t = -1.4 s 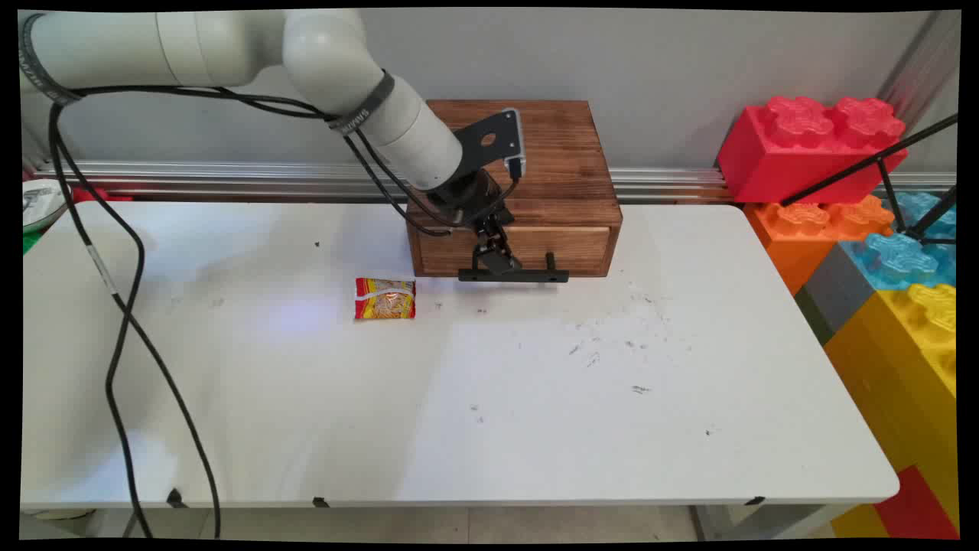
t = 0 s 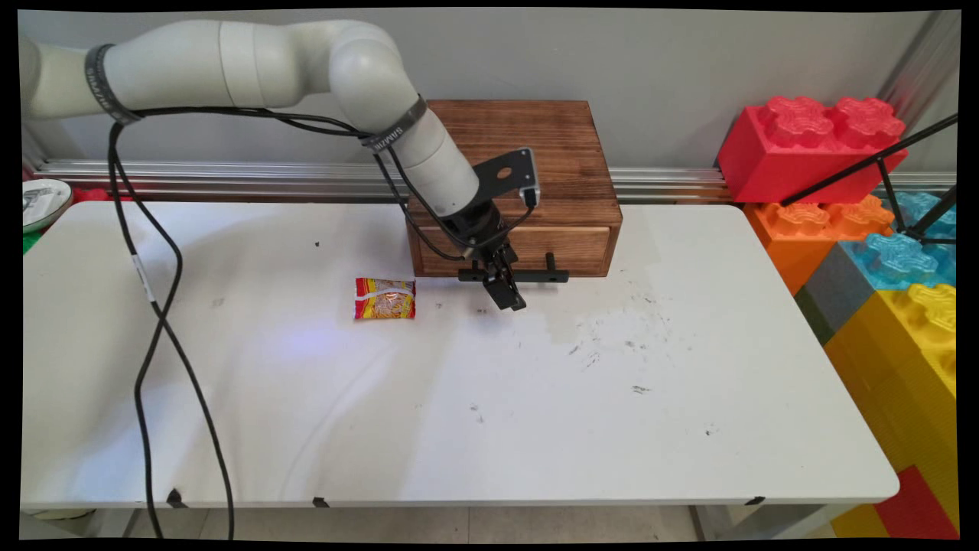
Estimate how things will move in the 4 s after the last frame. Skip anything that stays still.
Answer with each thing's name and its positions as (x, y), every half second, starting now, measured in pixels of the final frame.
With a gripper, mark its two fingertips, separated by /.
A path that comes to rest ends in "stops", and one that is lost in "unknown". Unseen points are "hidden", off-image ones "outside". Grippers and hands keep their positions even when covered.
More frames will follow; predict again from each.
wooden drawer with black handle: (512, 251) (512, 251) (512, 251) (514, 254) (514, 262) (515, 272) (517, 282) (518, 292) (520, 300)
robot gripper: (516, 306)/(509, 268) (518, 313)/(511, 272) (519, 320)/(512, 277) (521, 330)/(514, 284) (520, 348)/(513, 299) (516, 369)/(510, 319) (511, 392)/(506, 340) (508, 415)/(503, 361) (506, 433)/(502, 376)

